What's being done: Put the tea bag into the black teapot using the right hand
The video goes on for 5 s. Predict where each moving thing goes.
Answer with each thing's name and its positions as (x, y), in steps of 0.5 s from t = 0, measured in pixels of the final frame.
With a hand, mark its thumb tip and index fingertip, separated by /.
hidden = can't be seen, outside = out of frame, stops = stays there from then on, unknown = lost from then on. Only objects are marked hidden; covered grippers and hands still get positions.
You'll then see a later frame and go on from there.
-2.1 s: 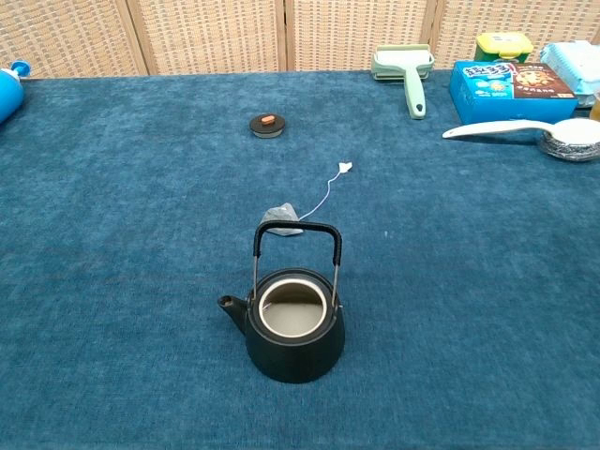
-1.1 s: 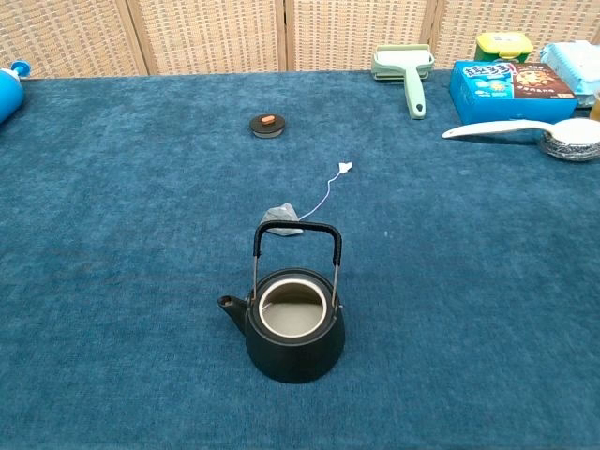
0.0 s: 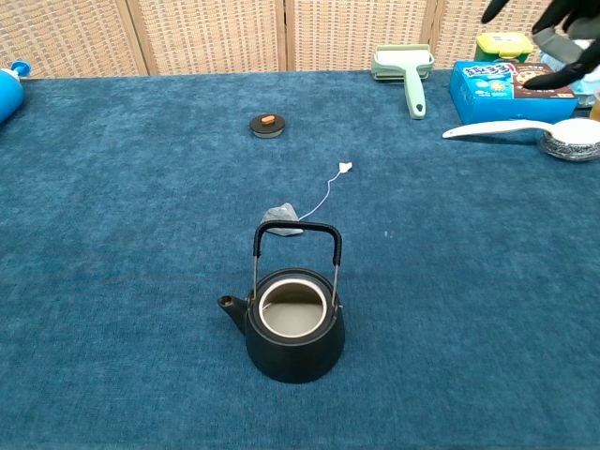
right robot hand: (525, 85)/(485, 21) (455, 95)/(430, 64) (411, 118)/(394, 101) (387, 142)/(373, 130) (369, 158)/(356, 146) (355, 164)/(343, 151) (350, 167)/(342, 156) (351, 168)/(344, 160) (350, 169)/(343, 161) (348, 167)/(344, 160) (345, 166)/(343, 162)

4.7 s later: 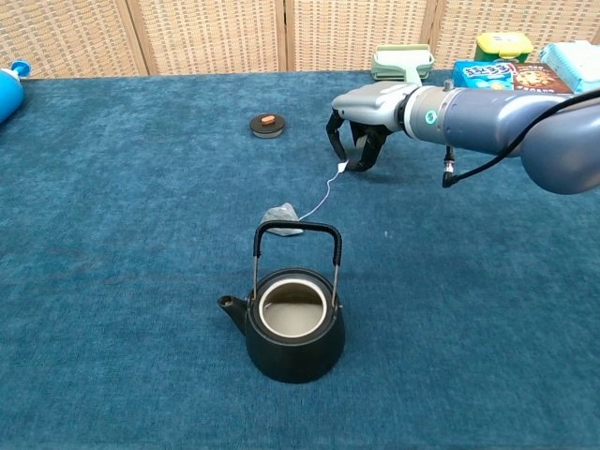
tea bag with string and tag: (283, 218) (283, 218) (283, 218) (283, 218) (283, 218) (311, 203) (362, 185) (381, 192) (368, 208) (339, 255) (335, 287)
right robot hand: (347, 166)/(344, 160) (344, 167)/(342, 163) (341, 166)/(338, 163) (341, 162)/(338, 160) (349, 145)/(345, 142) (374, 99)/(370, 97) (405, 52)/(400, 49) (410, 27)/(403, 24) (419, 9)/(408, 9) (425, 29)/(413, 29) (405, 81)/(394, 81)

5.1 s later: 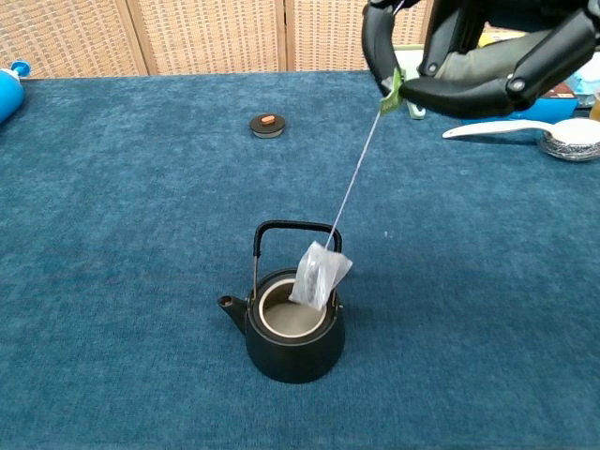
tea bag with string and tag: (320, 275) (320, 305) (299, 304) (298, 306) (298, 308) (298, 308) (298, 308) (298, 308) (298, 308) (298, 311) (297, 314)
right robot hand: (401, 89)/(390, 89) (369, 129)/(359, 128) (349, 172)/(339, 172) (356, 207)/(346, 207) (371, 247)/(336, 228) (384, 271)/(316, 250) (384, 275)/(309, 277) (375, 285)/(301, 286) (362, 295)/(289, 292) (364, 306)/(292, 302) (371, 319)/(302, 313)

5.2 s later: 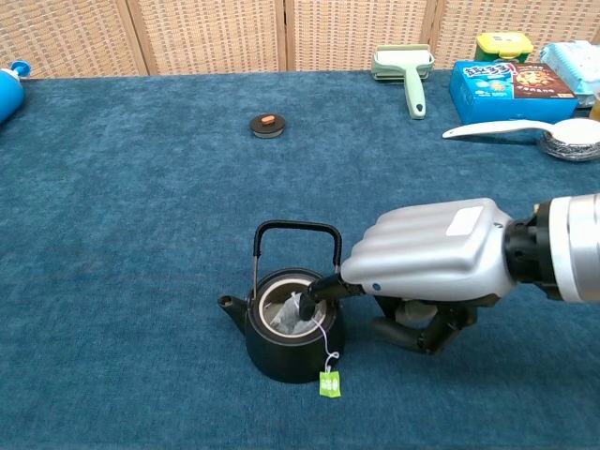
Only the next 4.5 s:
right robot hand: (373, 324)/(306, 318) (372, 311)/(307, 305) (379, 311)/(311, 305) (382, 311)/(312, 303) (383, 325)/(313, 316) (379, 328)/(309, 318) (387, 297)/(312, 285) (426, 240)/(344, 225) (506, 153)/(431, 137) (588, 94)/(523, 76)

